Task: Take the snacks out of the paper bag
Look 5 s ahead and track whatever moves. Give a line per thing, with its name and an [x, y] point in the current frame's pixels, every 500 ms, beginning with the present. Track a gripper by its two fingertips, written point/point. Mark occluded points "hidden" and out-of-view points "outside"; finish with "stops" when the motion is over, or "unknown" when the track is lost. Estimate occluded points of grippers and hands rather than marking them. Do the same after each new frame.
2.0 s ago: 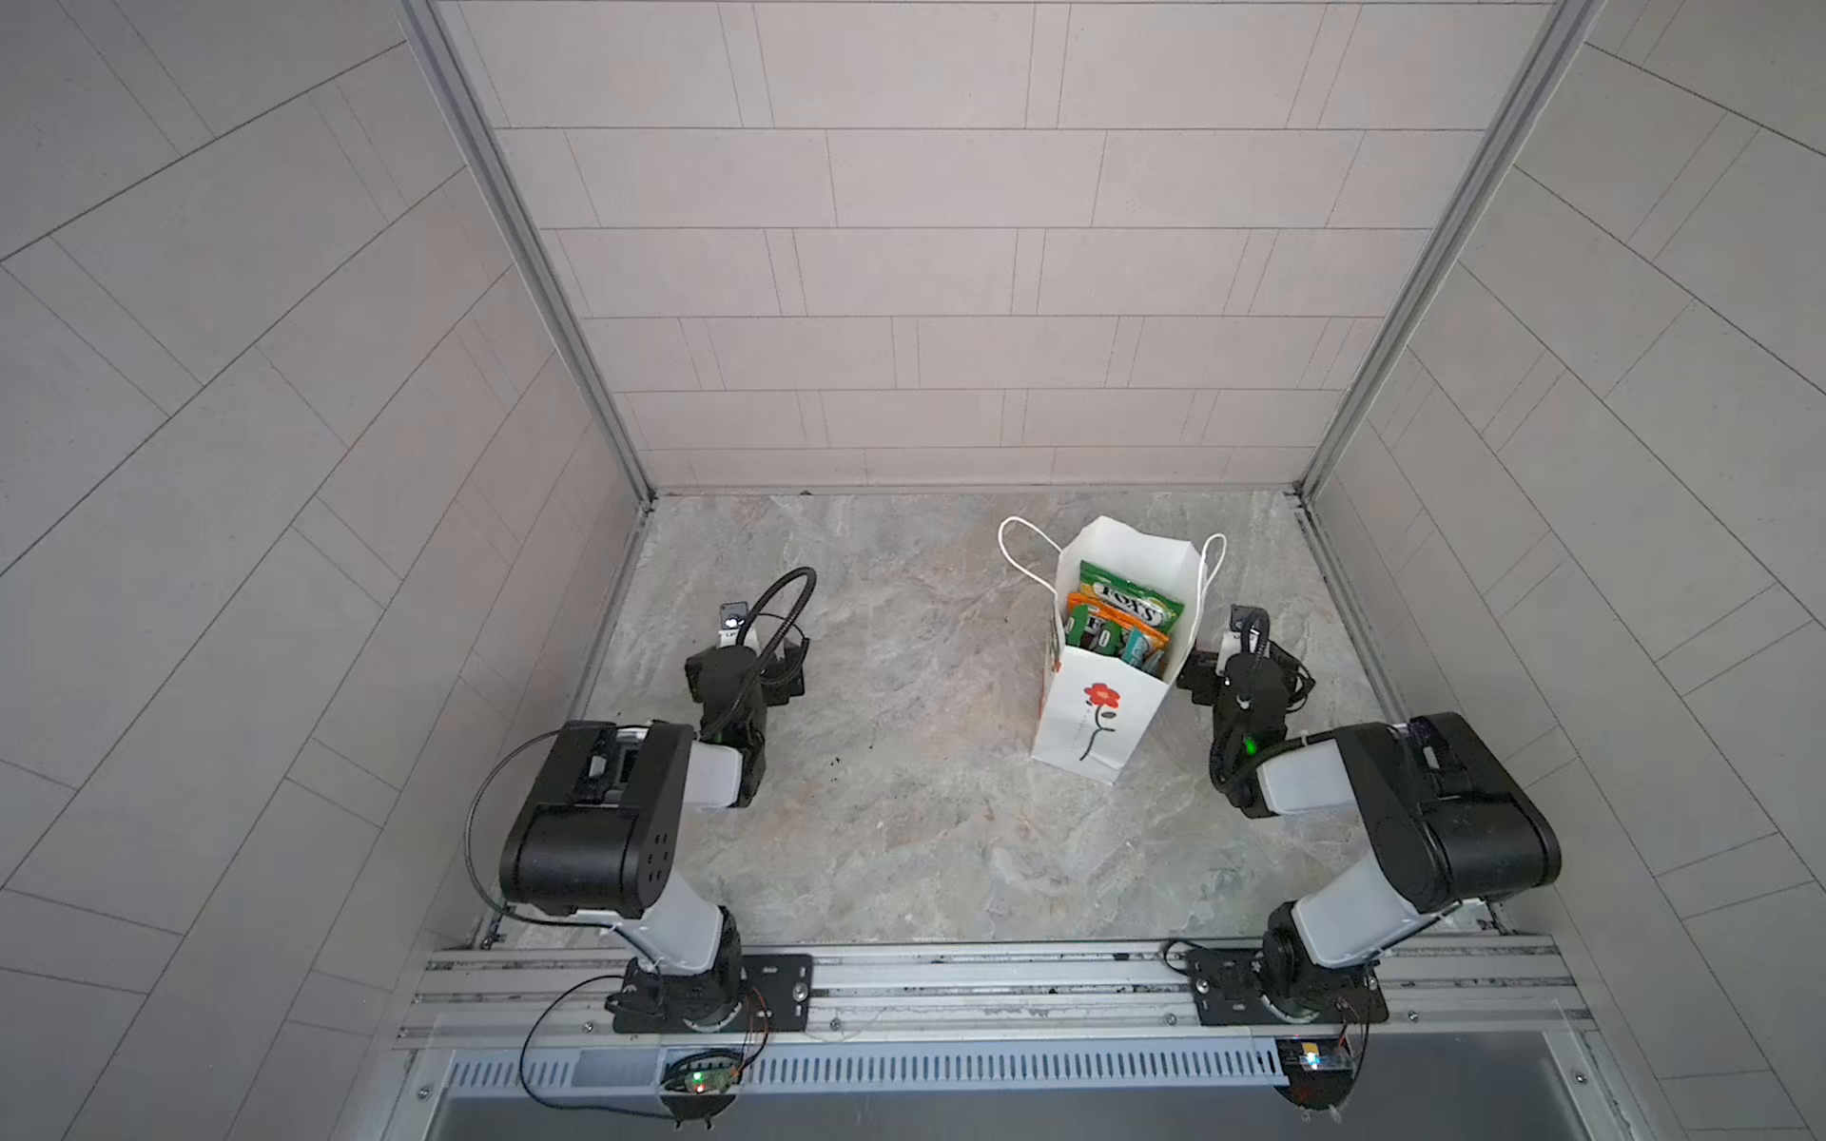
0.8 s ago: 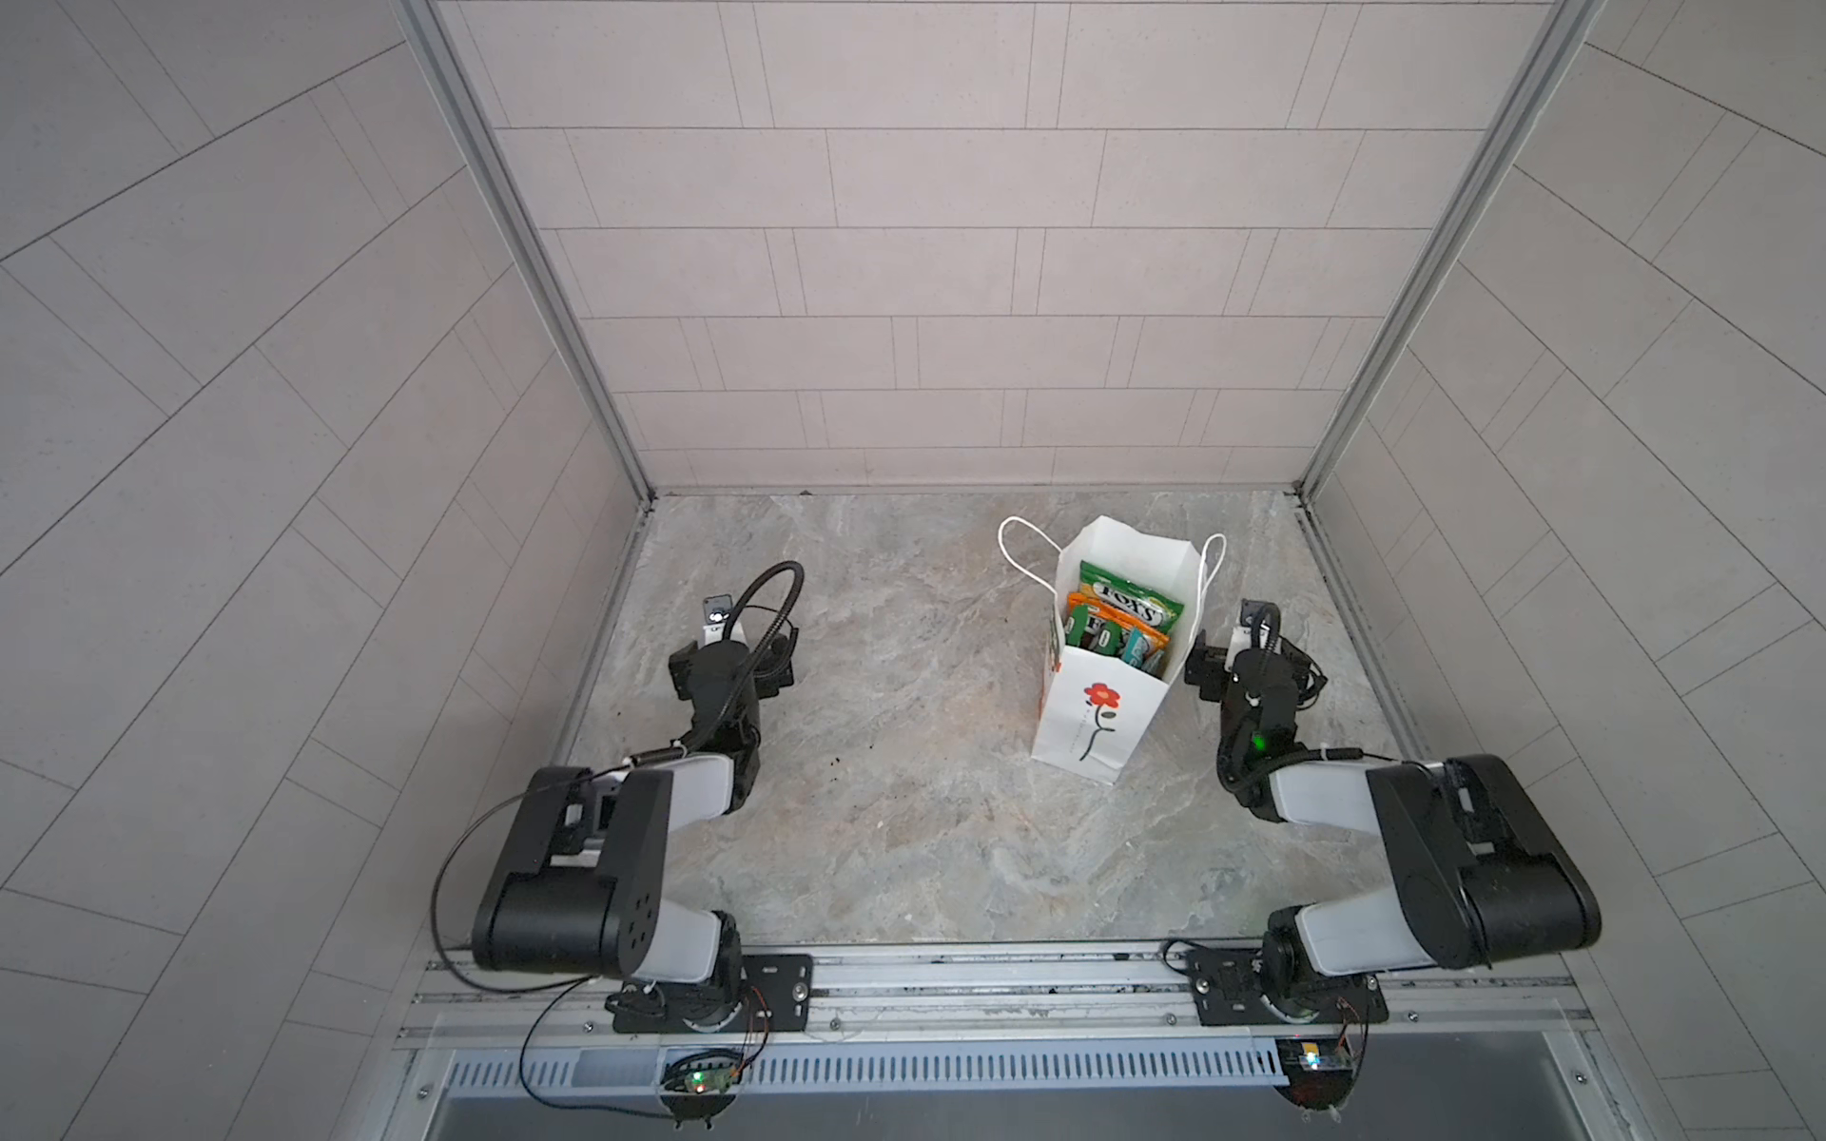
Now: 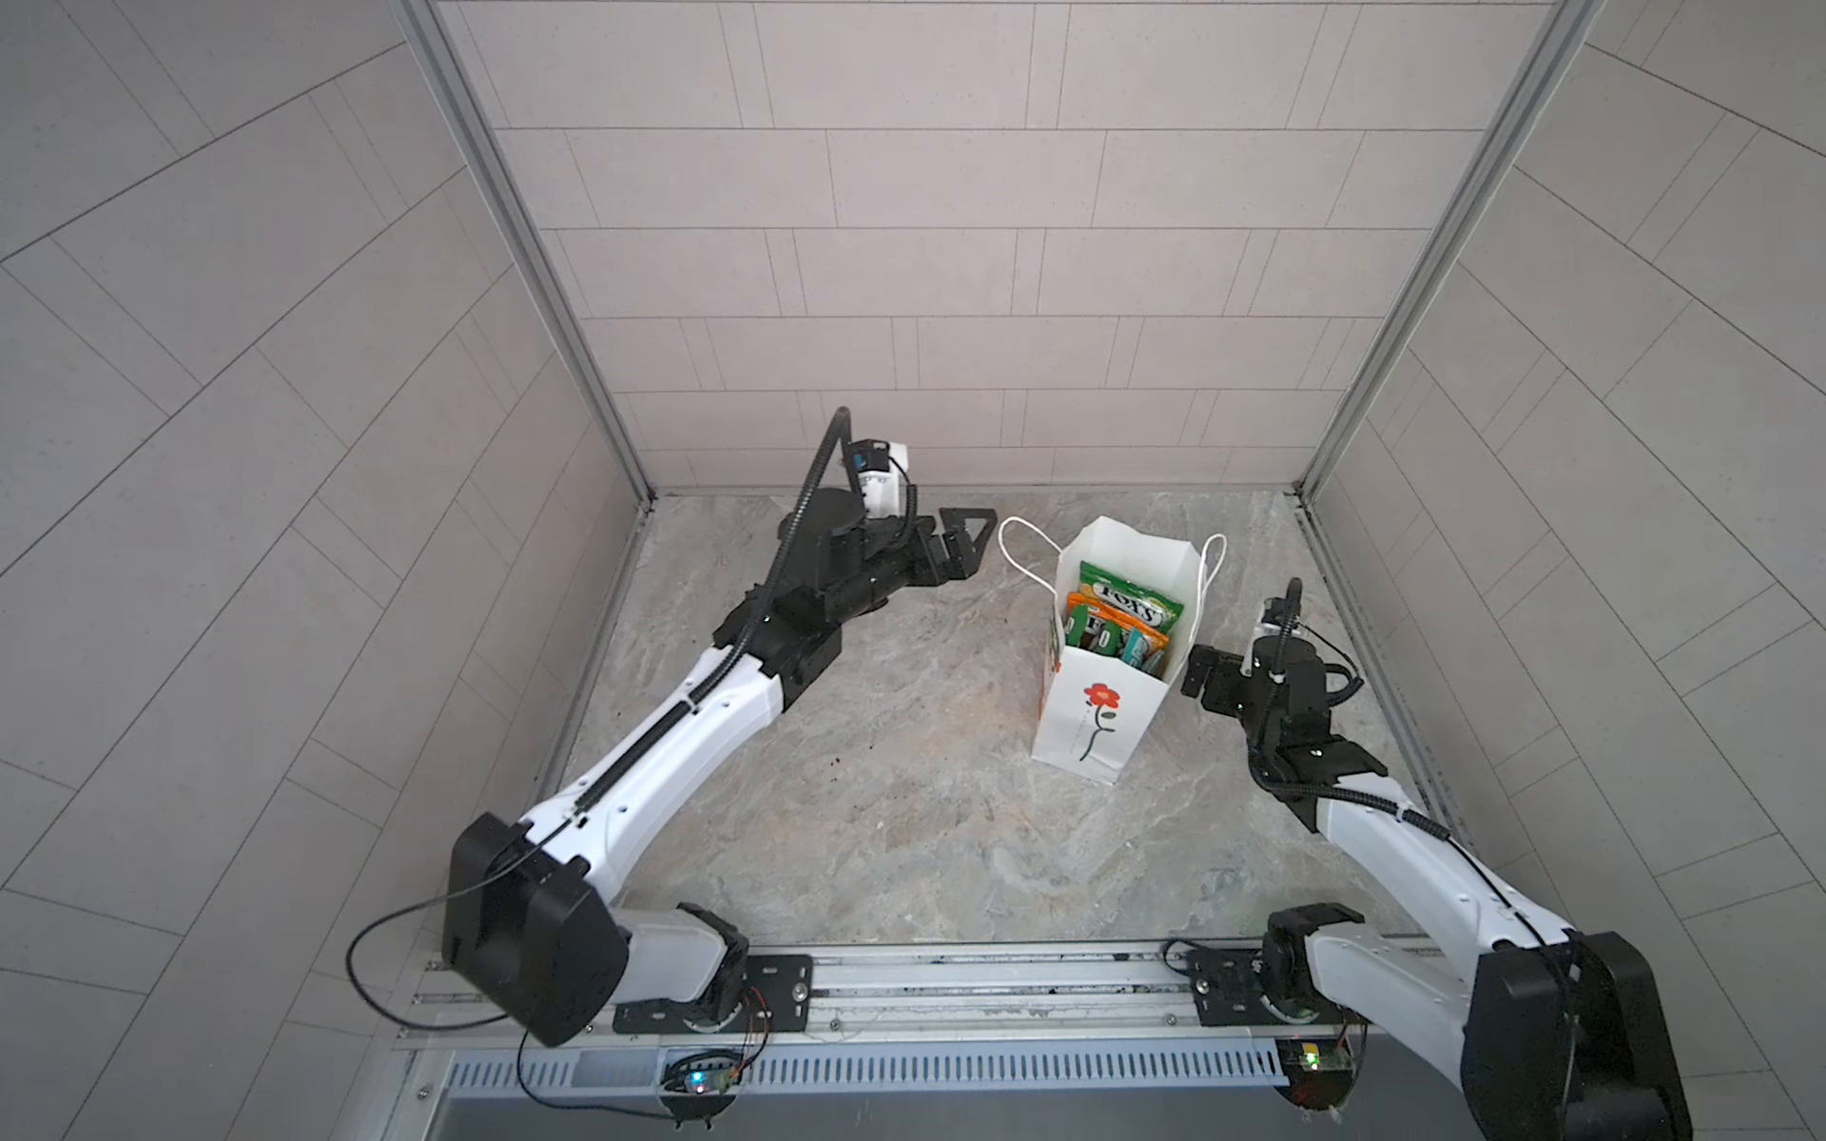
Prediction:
white paper bag with red flower: [1113, 653] [1113, 653] [1113, 653] [1054, 643] [992, 634] [925, 629] [906, 641] [915, 656] [923, 666] stops
green and yellow Fox's packet: [1121, 616] [1121, 616] [1121, 616] [1070, 609] [1012, 602] [948, 596] [937, 610] [954, 627] [964, 635] stops
orange Fox's packet: [1113, 639] [1113, 639] [1113, 639] [1059, 628] [1002, 619] [938, 611] [927, 623] [942, 638] [953, 647] stops
dark green snack packet: [1096, 642] [1096, 642] [1096, 642] [1039, 633] [982, 626] [927, 623] [915, 637] [928, 652] [939, 659] stops
teal snack packet: [1124, 653] [1124, 653] [1124, 653] [1067, 646] [1007, 639] [942, 633] [928, 649] [941, 665] [949, 671] stops
left gripper: [973, 559]/[996, 513] [1013, 551]/[1033, 522] [1027, 525]/[1033, 519] [999, 512]/[1004, 505] [971, 507]/[977, 498] [946, 512]/[952, 503] [943, 546]/[950, 537] [953, 576]/[961, 568] [962, 590]/[971, 582] stops
right gripper: [1184, 690]/[1198, 648] [1167, 713]/[1184, 670] [1164, 713]/[1181, 670] [1102, 733]/[1097, 690] [1036, 740]/[1020, 700] [964, 729]/[952, 695] [979, 745]/[960, 703] [1018, 762]/[989, 715] [1036, 768]/[998, 722] [1048, 769]/[1003, 725] [1035, 746]/[995, 706]

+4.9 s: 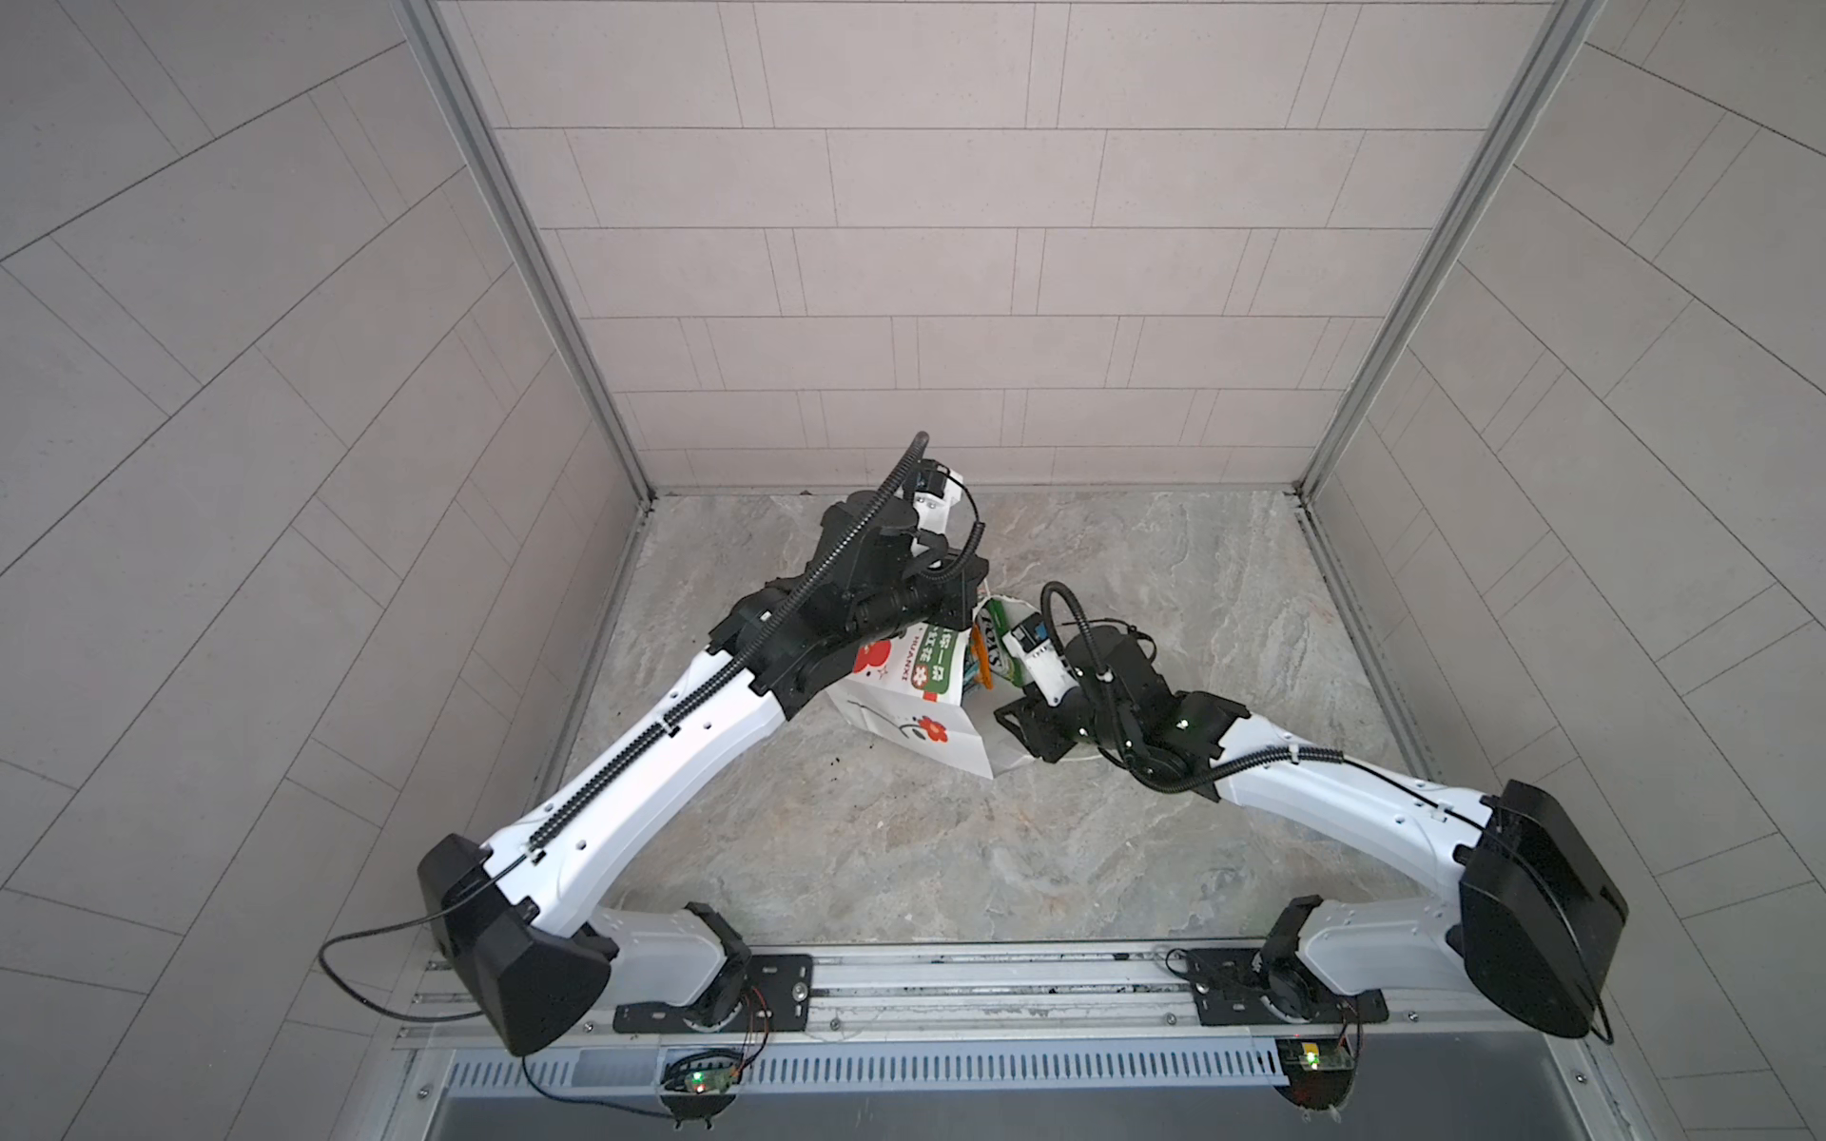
white paper bag with red flower: [930, 673] [930, 673] [930, 673] [928, 671] [929, 671] [940, 675] [959, 671] [973, 675] [982, 676] [972, 664] [963, 658]
green and yellow Fox's packet: [973, 642] [973, 642] [973, 642] [969, 636] [969, 634] [983, 635] [1005, 630] [1022, 627] [1037, 621] [1045, 600] [1065, 560]
orange Fox's packet: [962, 653] [962, 653] [962, 653] [960, 650] [960, 649] [967, 655] [982, 652] [999, 657] [1010, 659] [998, 645] [983, 636]
dark green snack packet: [947, 665] [947, 665] [947, 665] [947, 663] [948, 663] [953, 669] [967, 674] [981, 677] [989, 676] [971, 659] [958, 654]
teal snack packet: [956, 676] [956, 676] [956, 676] [956, 674] [956, 675] [959, 683] [973, 691] [991, 695] [1001, 696] [987, 679] [974, 671]
right gripper: [1038, 753]/[996, 713] [1021, 716]/[990, 676] [1007, 699]/[984, 659] [998, 681]/[984, 655] [996, 668]/[990, 657] [1012, 668]/[1006, 657] [1033, 657]/[1028, 648] [1051, 645]/[1047, 637] [1067, 633]/[1064, 624] [1081, 617]/[1079, 608] [1108, 577]/[1105, 569]

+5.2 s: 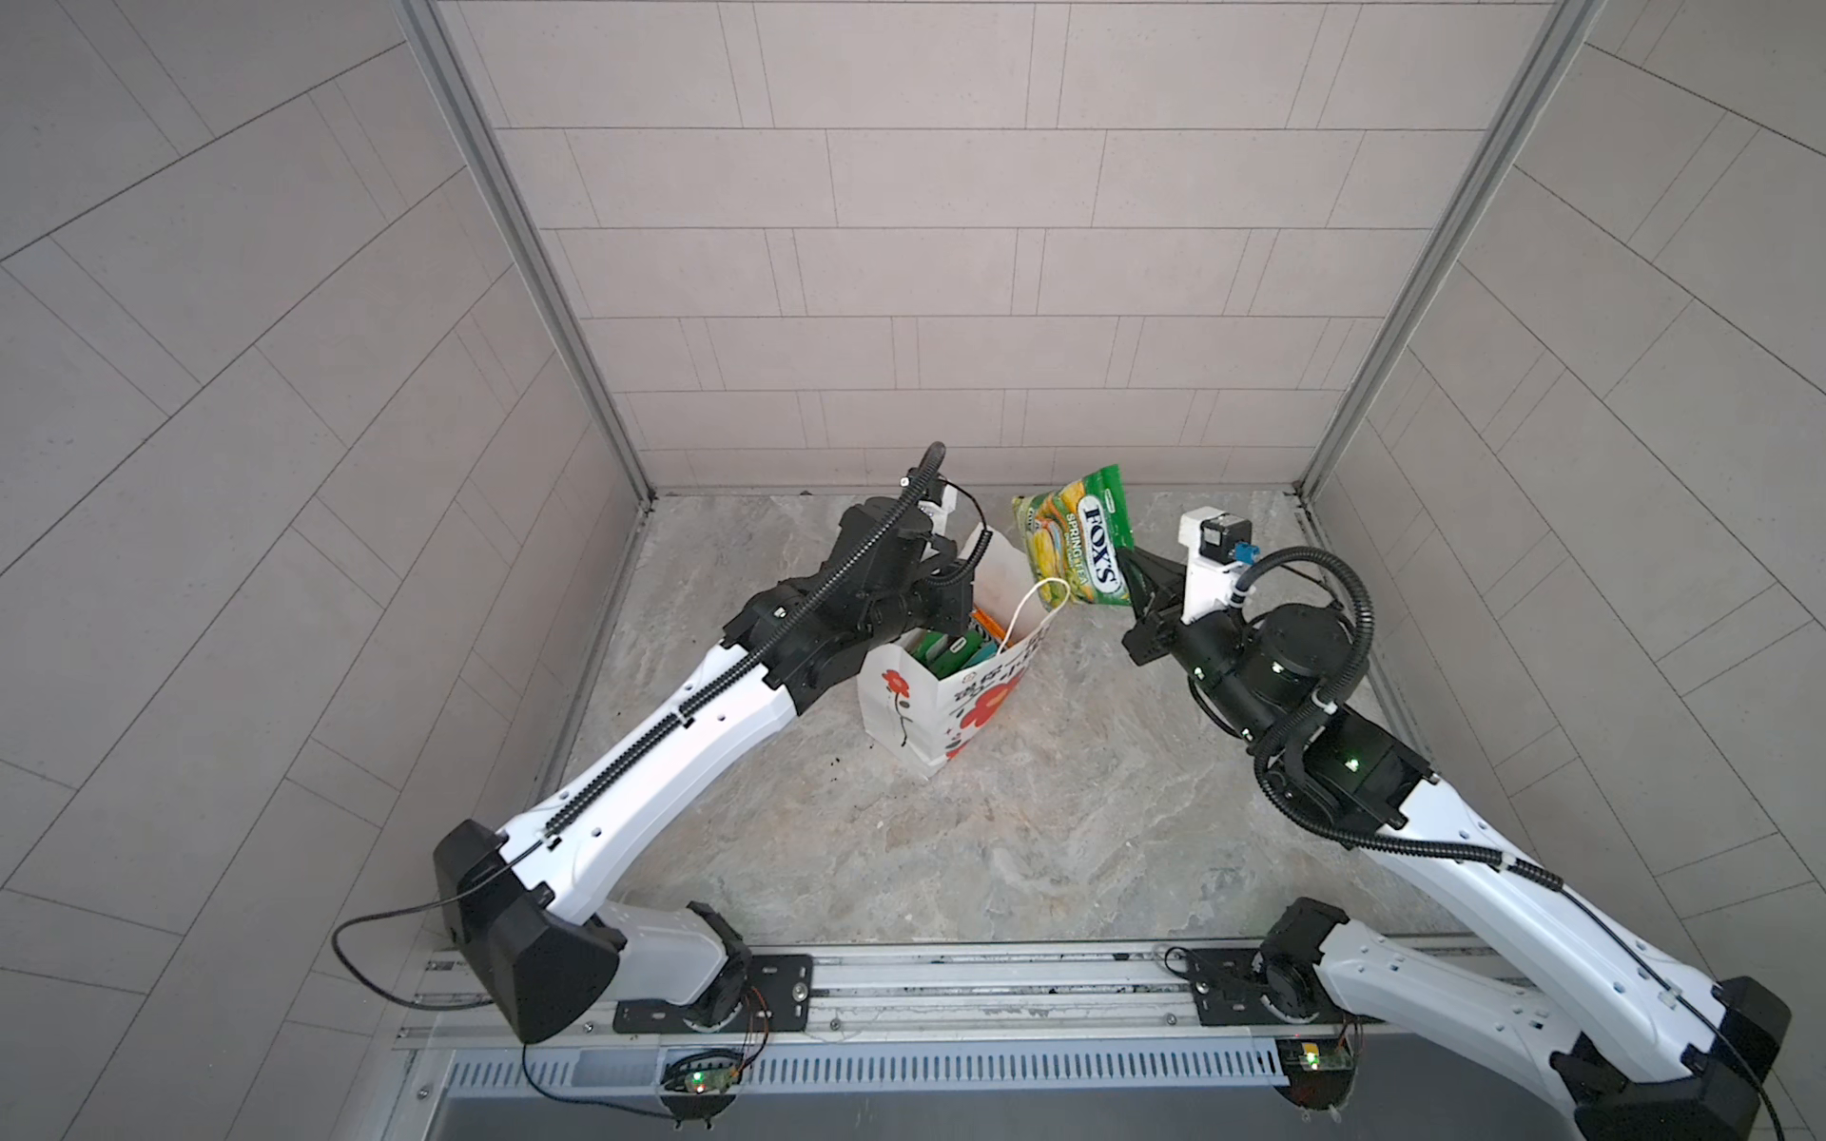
green and yellow Fox's packet: [1076, 539] [1144, 536] [1206, 557] [1129, 600] [1105, 577] [1126, 572] [1128, 593] stops
left gripper: [956, 619]/[964, 610] [947, 616]/[956, 608] [947, 616]/[956, 608] [947, 616]/[955, 608] [944, 616]/[953, 608] [944, 616]/[953, 608] [942, 615]/[951, 607] [935, 607]/[943, 599] [931, 583]/[940, 576] [928, 559]/[936, 554] [965, 591]/[973, 585]
right gripper: [1121, 556]/[1118, 548] [1196, 547]/[1197, 539] [1218, 562]/[1221, 553] [1149, 580]/[1152, 572] [1106, 561]/[1109, 552] [1155, 563]/[1158, 555] [1165, 595]/[1169, 585] [1150, 612]/[1153, 594] [1141, 627]/[1133, 596] [1131, 643]/[1113, 599] [1148, 668]/[1119, 618]

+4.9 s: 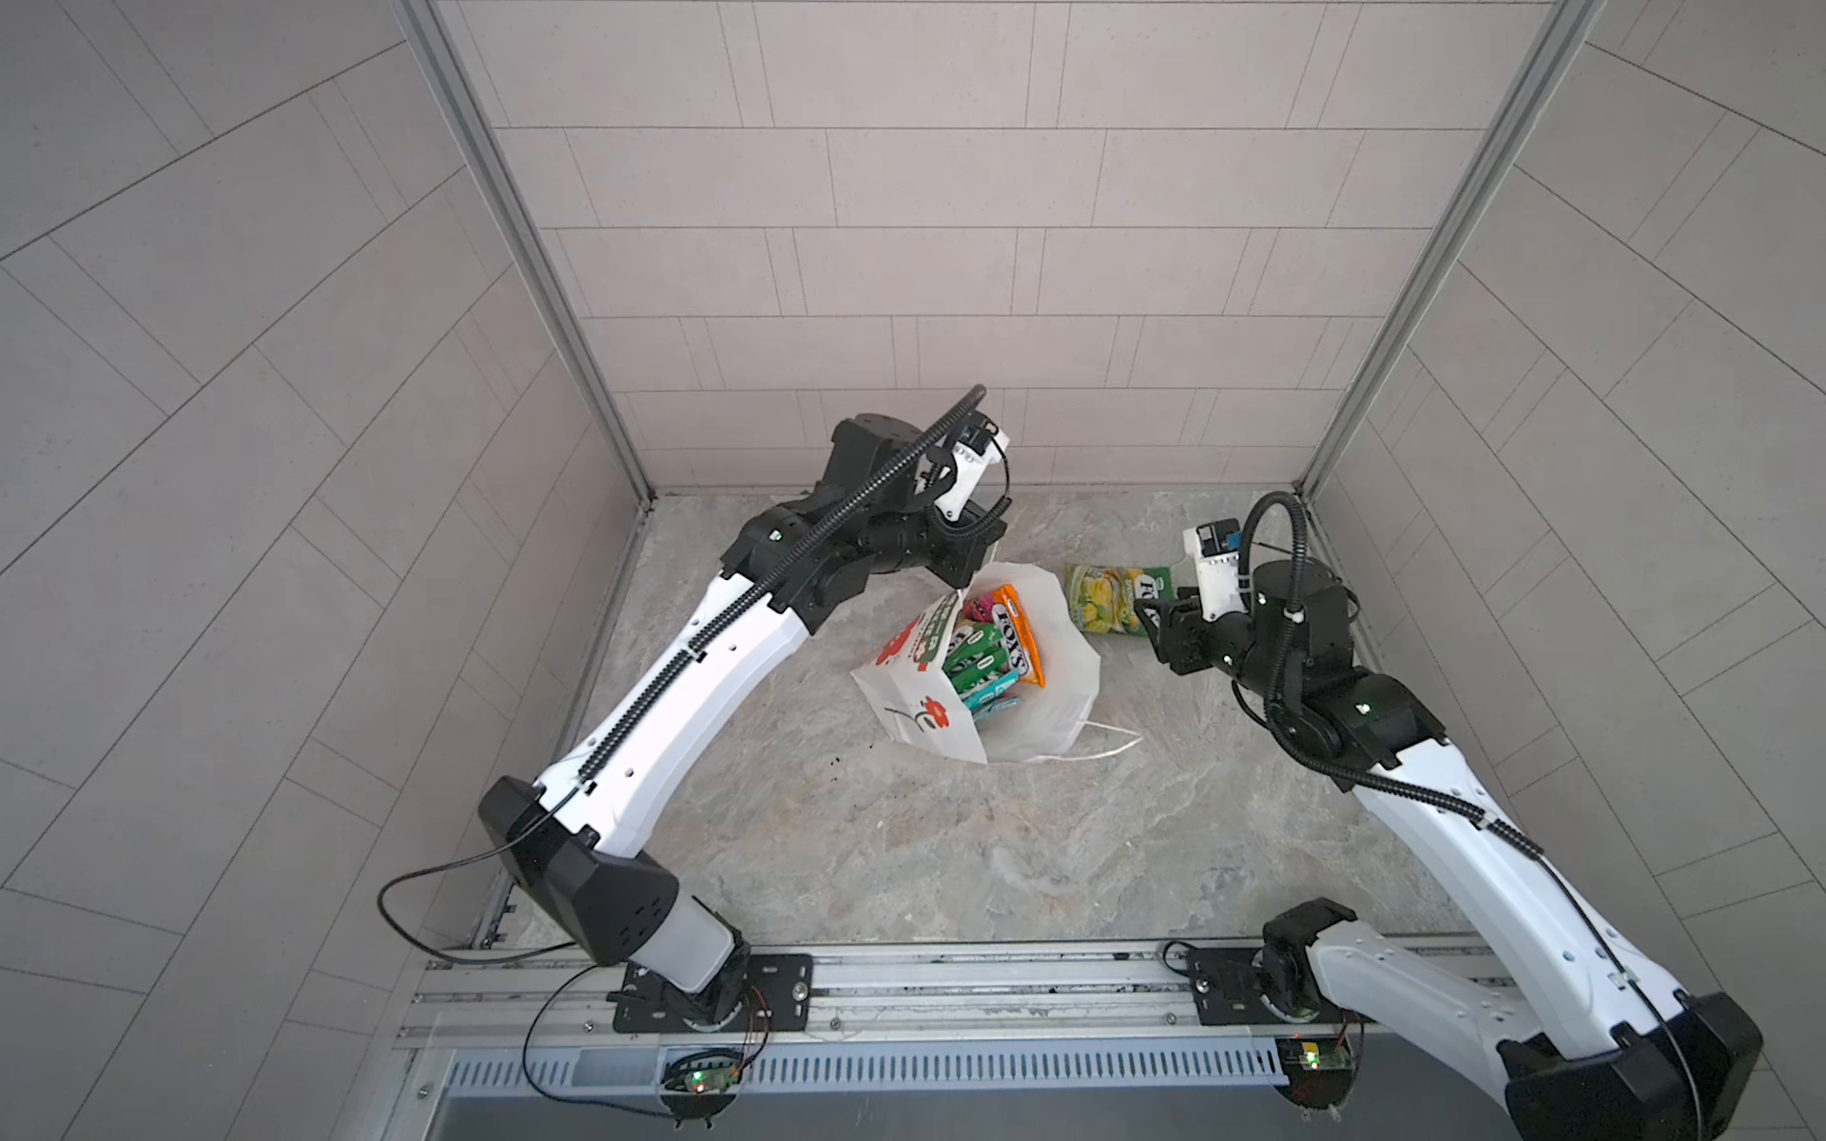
left gripper: [959, 585]/[967, 579] [981, 607]/[990, 601] [994, 620]/[1003, 614] [1001, 626]/[1010, 620] stops
right gripper: [1158, 653]/[1136, 602] [1118, 710]/[1074, 663] [1094, 740]/[1044, 697] [1082, 751]/[1034, 712] [1070, 762]/[1023, 727] [1059, 747]/[1021, 710] [1050, 725]/[1021, 685] [1033, 707]/[1013, 670] [1021, 685]/[1013, 670] [1030, 676]/[1024, 665] [1045, 669]/[1039, 658]

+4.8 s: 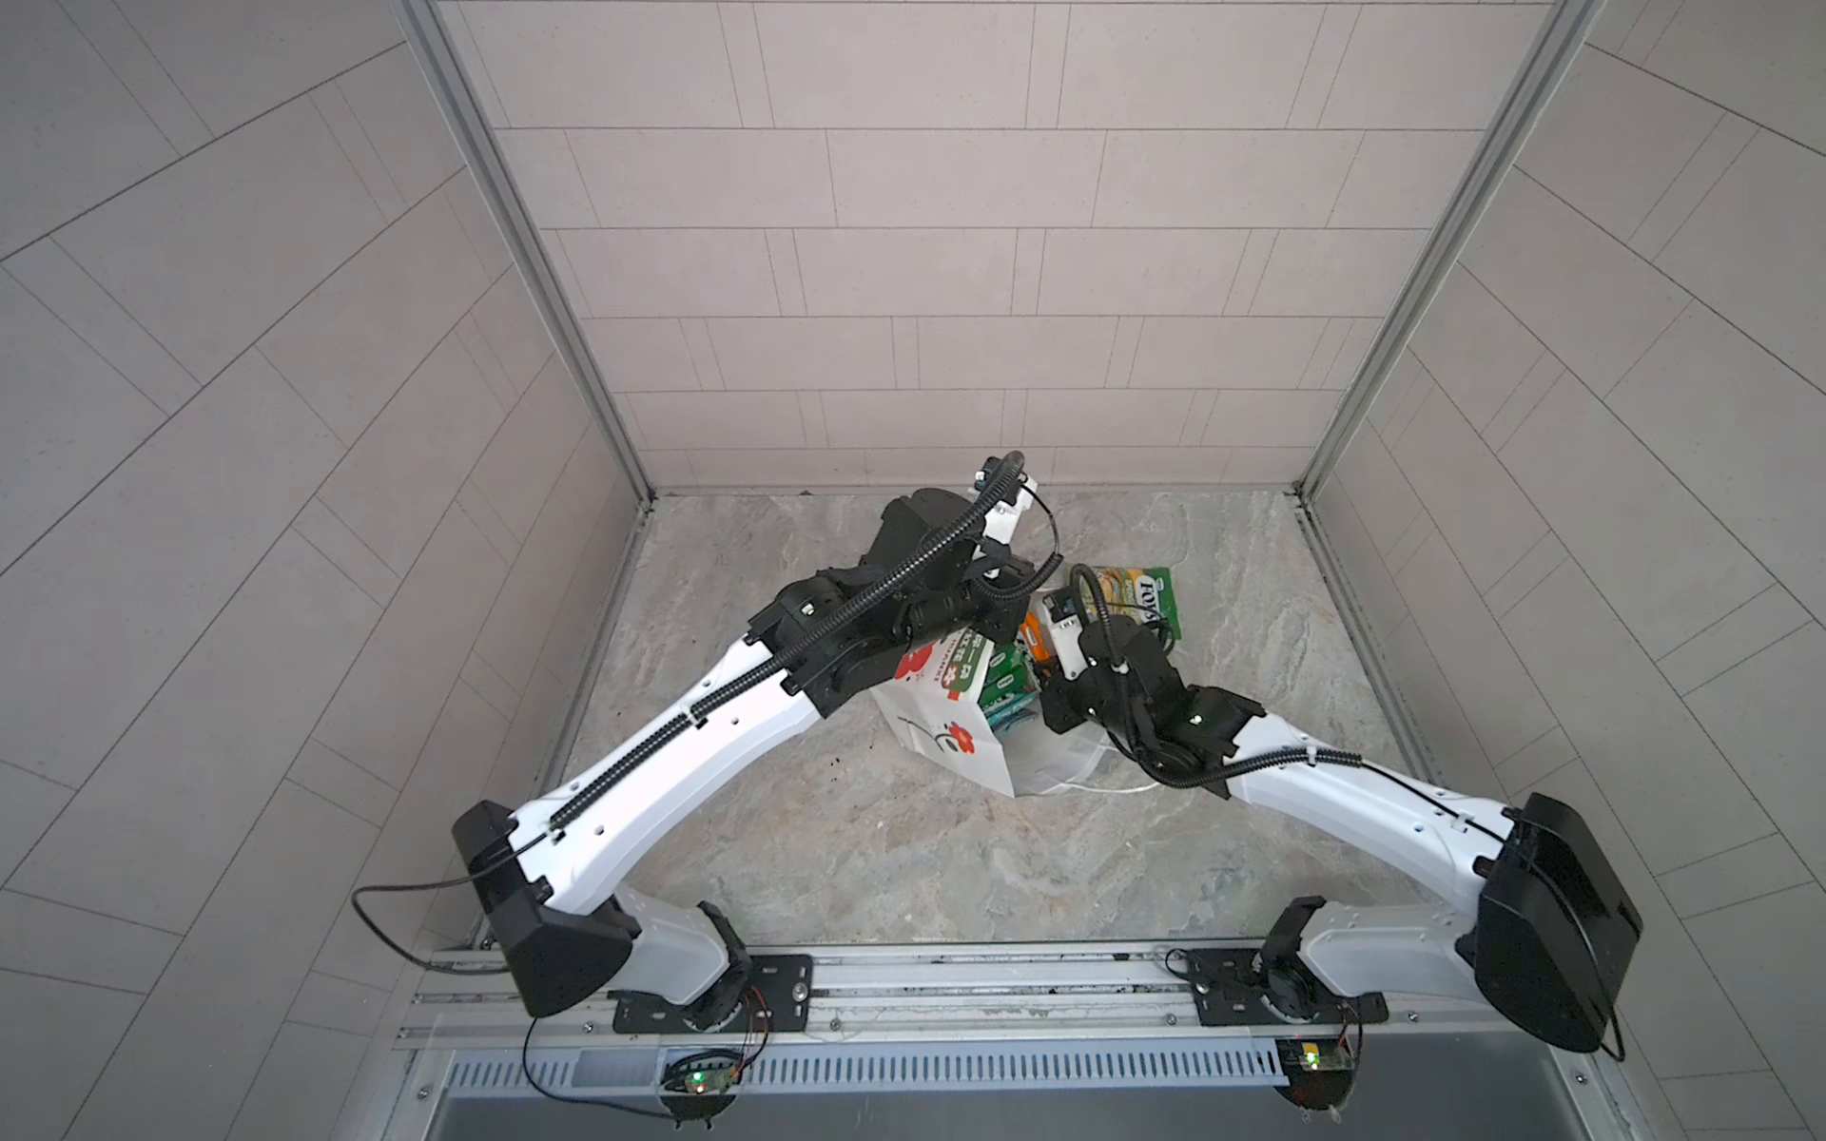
orange Fox's packet: [1033, 642] [1044, 642] [1057, 621] [1073, 592] [1119, 532] [1215, 500] [1225, 531] [1232, 560] [1229, 579] [1230, 593] [1238, 601]
right gripper: [1041, 673]/[1036, 662] [1050, 662]/[1044, 653] [1056, 627]/[1052, 618] [1068, 586]/[1065, 577] [1118, 524]/[1116, 515] [1209, 491]/[1212, 479] [1222, 519]/[1225, 508] [1235, 546]/[1238, 534] [1246, 565]/[1249, 553] [1255, 581]/[1258, 568] [1262, 590]/[1266, 568]

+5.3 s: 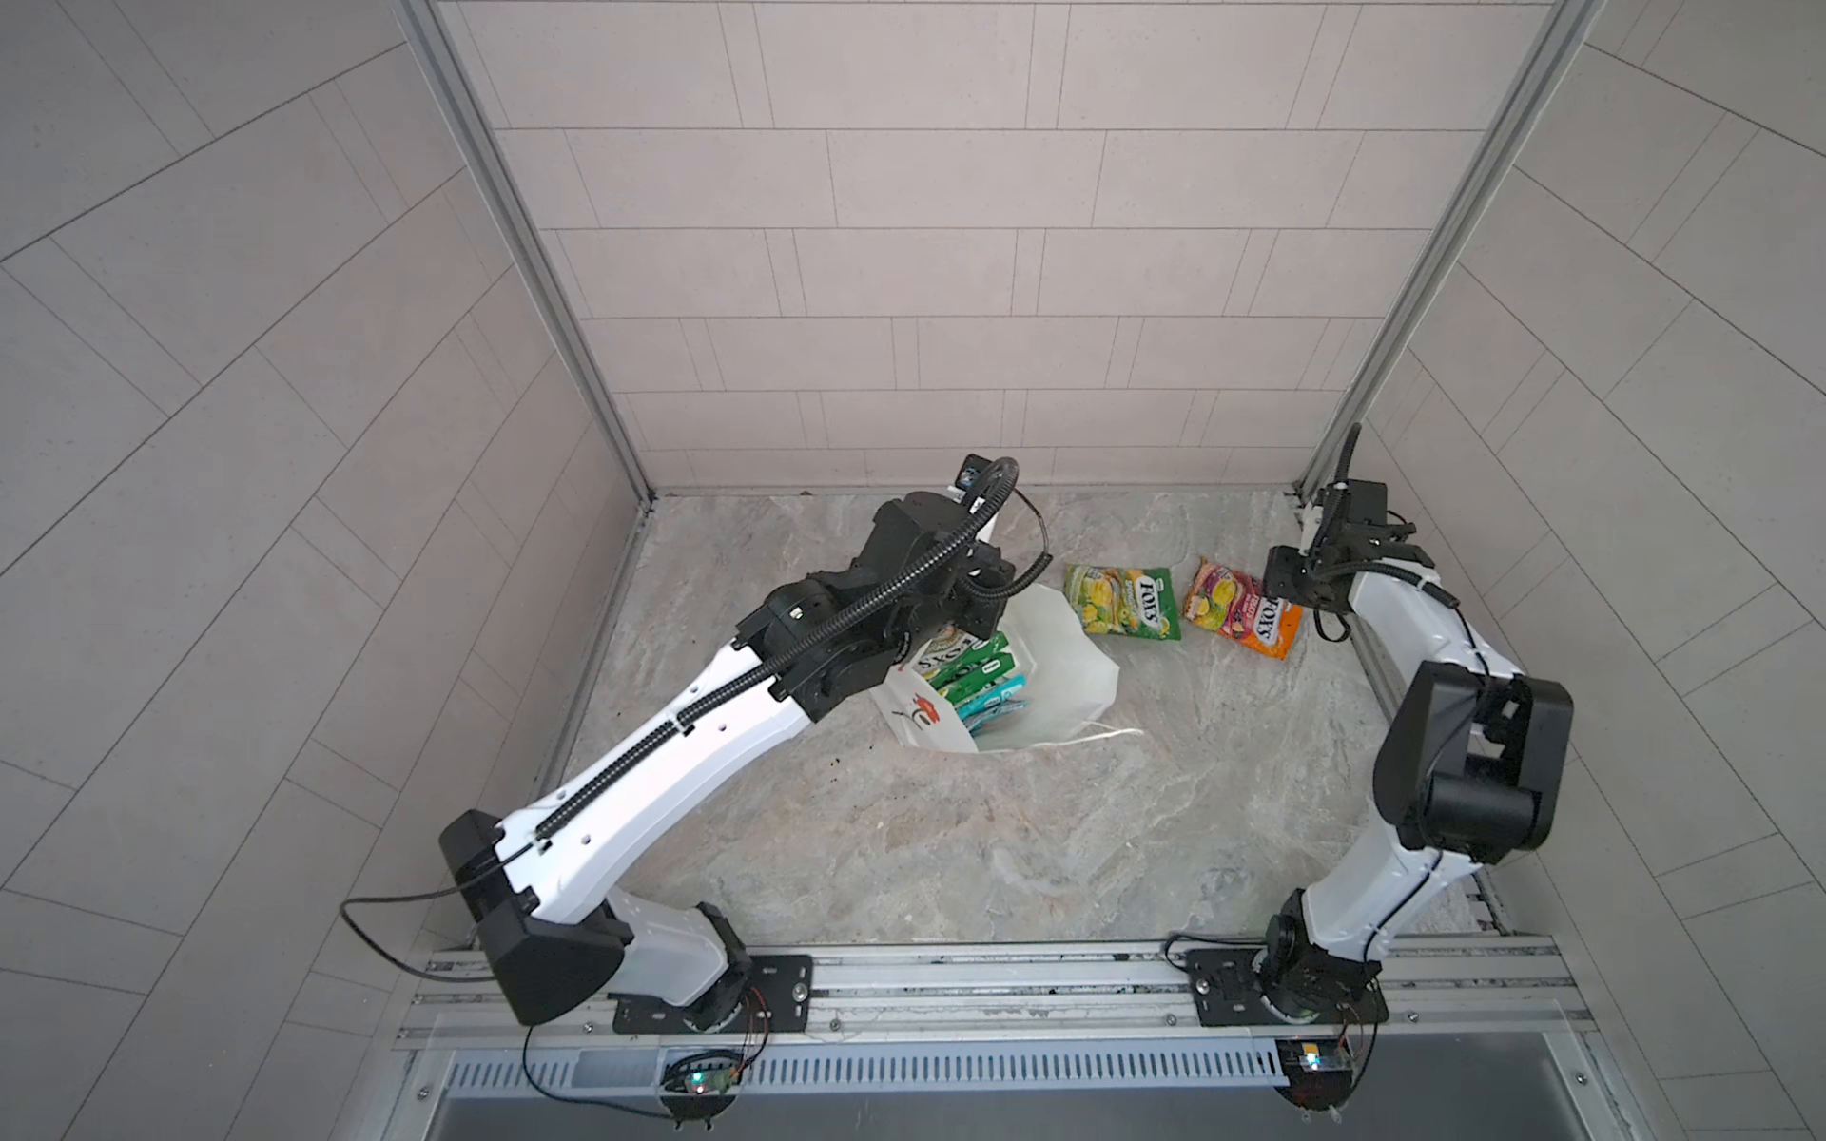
white paper bag with red flower: [996, 670] [999, 685] [1001, 699] [1001, 700] [1001, 709] [999, 710] stops
dark green snack packet: [973, 670] [981, 676] [996, 682] [997, 682] [1005, 687] [1010, 684] [1010, 682] [1010, 682] hidden hidden hidden
left gripper: [981, 636]/[990, 630] [996, 645]/[1004, 639] [1013, 648]/[1021, 642] [1021, 645]/[1030, 639] [1021, 645]/[1030, 639] [1019, 648]/[1027, 642] [1019, 648]/[1027, 642] [1022, 648]/[1031, 642] stops
right gripper: [1267, 590]/[1273, 553] [1238, 585]/[1213, 536] [1178, 659]/[1133, 605] [1114, 749]/[1055, 707] [1082, 781]/[1032, 750] [1075, 762]/[1036, 730] [1057, 738]/[1024, 702] [1031, 712]/[1015, 675] [1016, 706]/[1006, 669] [1008, 695]/[1000, 661] [1000, 688]/[991, 654]

